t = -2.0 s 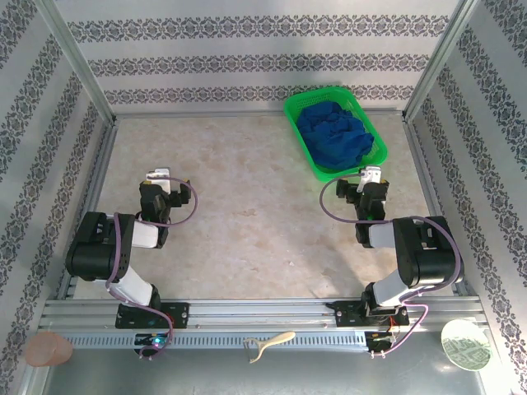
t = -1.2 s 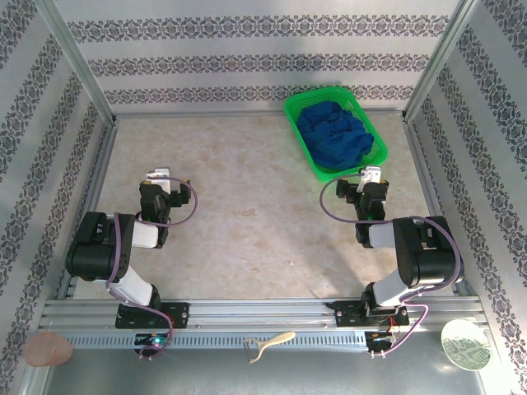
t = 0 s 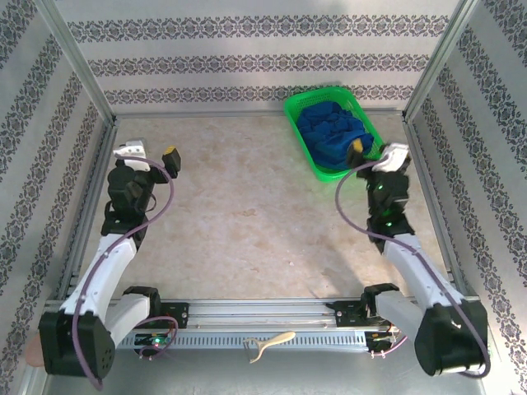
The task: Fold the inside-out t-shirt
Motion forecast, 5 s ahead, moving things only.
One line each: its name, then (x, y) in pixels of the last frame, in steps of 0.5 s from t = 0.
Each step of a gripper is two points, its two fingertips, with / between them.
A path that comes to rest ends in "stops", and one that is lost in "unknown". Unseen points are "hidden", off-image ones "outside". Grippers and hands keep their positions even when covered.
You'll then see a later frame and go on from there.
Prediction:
blue t-shirt: (333, 135) (333, 135) (333, 135) (333, 135) (347, 144) (347, 143) (294, 111) (260, 148) (274, 173) (313, 165) (316, 160)
green plastic basket: (335, 133) (335, 133) (335, 133) (335, 133) (351, 142) (373, 154) (374, 154) (375, 154) (387, 154) (406, 155) (410, 155)
robot's left gripper: (140, 150)/(172, 148) (173, 170)/(201, 171) (193, 203)/(219, 204) (198, 205)/(223, 207) (199, 210)/(223, 211) (197, 211)/(222, 212) (197, 210)/(222, 211) (195, 210)/(219, 210) (195, 211)/(219, 211) (195, 211)/(219, 211) (203, 209)/(228, 208)
robot's right gripper: (359, 142)/(392, 148) (329, 118)/(354, 125) (332, 126)/(356, 137) (330, 131)/(351, 141) (379, 166)/(380, 166) (370, 136)/(370, 136) (309, 56)/(310, 56) (267, 108)/(267, 108) (326, 137)/(327, 137) (369, 137)/(369, 137) (335, 111)/(335, 111)

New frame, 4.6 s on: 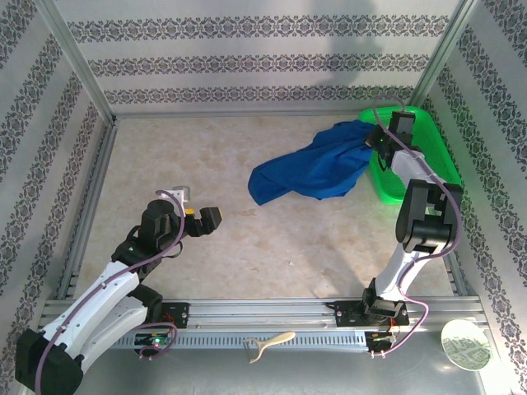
blue t-shirt: (320, 164) (315, 160) (310, 156) (284, 174) (265, 187) (272, 180) (280, 172) (283, 161) (272, 141) (264, 139) (255, 137)
robot's left gripper: (195, 211)/(219, 211) (210, 207)/(235, 207) (227, 208)/(251, 211) (205, 201)/(229, 202) (197, 210)/(222, 204) (195, 212)/(220, 206) (204, 215)/(230, 214) (232, 215)/(253, 219) (265, 221)/(290, 230) (251, 200)/(276, 203) (227, 157)/(227, 157)
robot's right gripper: (373, 136)/(373, 136) (333, 104)/(333, 105) (317, 87)/(317, 88) (250, 146)/(267, 149) (300, 201)/(318, 201) (304, 207)/(305, 207) (298, 109)/(298, 109) (279, 86)/(279, 87) (287, 56)/(287, 56) (290, 51)/(291, 51) (355, 47)/(356, 47)

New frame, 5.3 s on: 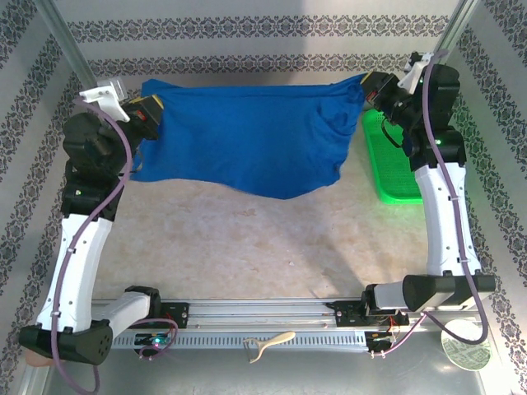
blue t-shirt: (249, 136) (262, 138) (268, 142) (256, 110) (248, 123) (245, 190) (245, 191) (245, 192) (243, 196) (241, 199) (240, 202)
robot's left gripper: (157, 96)/(158, 96) (142, 97)/(142, 97) (172, 93)/(172, 93) (136, 18)/(136, 18) (185, 194)/(185, 194) (196, 229)/(208, 225) (196, 201)/(219, 195) (197, 196)/(218, 186) (203, 214)/(217, 200) (225, 179)/(245, 169) (225, 151)/(246, 142)
robot's right gripper: (367, 78)/(367, 78) (394, 61)/(394, 61) (356, 56)/(357, 56) outside (323, 197)/(323, 197) (334, 198)/(344, 210) (333, 192)/(340, 200) (305, 201)/(311, 211) (309, 165)/(312, 177) (303, 141)/(309, 150) (262, 213)/(271, 217)

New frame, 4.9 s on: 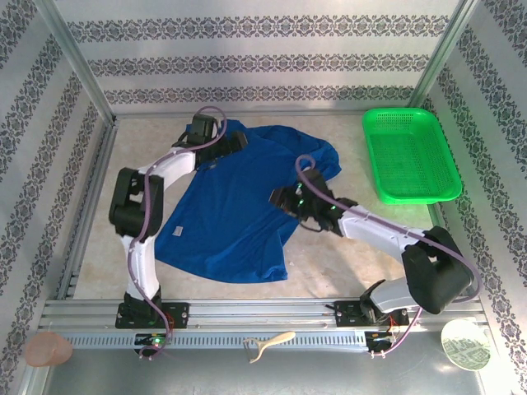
blue t-shirt: (240, 202) (241, 202) (246, 198) (251, 194) (250, 193) (250, 193) (250, 193) (250, 193) (250, 194) (253, 194) (258, 196)
robot's left gripper: (221, 151)/(242, 142) (224, 154)/(243, 142) (208, 154)/(224, 140) (203, 142)/(219, 128) (217, 206)/(236, 205) (194, 242)/(218, 238) (192, 242)/(218, 239) (194, 244)/(219, 241) (197, 242)/(221, 239) (201, 243)/(226, 246) (228, 253)/(252, 271)
robot's right gripper: (273, 197)/(282, 203) (266, 229)/(274, 235) (309, 219)/(319, 231) (324, 199)/(345, 212) (300, 253)/(309, 257) (267, 261)/(284, 265) (268, 265)/(282, 269) (275, 258)/(288, 263) (278, 262)/(280, 263) (290, 253)/(290, 253) (306, 253)/(313, 255)

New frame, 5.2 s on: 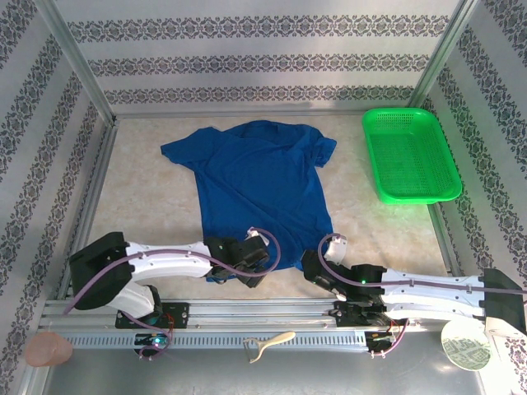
robot's left gripper: (236, 253)/(258, 272) (256, 263)/(256, 263) (250, 250)/(250, 250) (238, 264)/(238, 264) (239, 272)/(239, 272) (239, 273)/(239, 273) (239, 273)/(239, 273) (241, 271)/(241, 271) (241, 271)/(241, 271) (241, 270)/(242, 271) (230, 259)/(250, 279)
robot's right gripper: (307, 254)/(314, 257) (309, 252)/(317, 255) (301, 251)/(312, 255) (282, 250)/(294, 252) (286, 263)/(296, 263) (291, 261)/(291, 261) (299, 257)/(304, 257) (299, 263)/(311, 264) (313, 265)/(327, 266) (320, 266)/(320, 266) (320, 250)/(320, 250)

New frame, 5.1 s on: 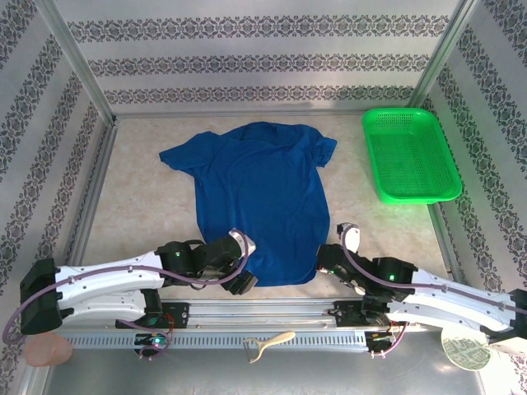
robot's left gripper: (232, 258)/(251, 279) (277, 262)/(292, 287) (290, 260)/(305, 284) (291, 264)/(291, 264) (281, 241)/(281, 241) (271, 231)/(271, 231) (268, 228)/(269, 228) (269, 238)/(269, 238) (267, 237)/(272, 243) (252, 254)/(264, 270) (257, 252)/(274, 270)
robot's right gripper: (321, 248)/(321, 248) (323, 247)/(323, 247) (323, 246)/(323, 247) (323, 246)/(327, 247) (307, 243)/(318, 249) (278, 244)/(289, 250) (285, 234)/(293, 245) (283, 218)/(291, 232) (271, 217)/(271, 217) (282, 214)/(282, 215) (285, 218)/(285, 218)

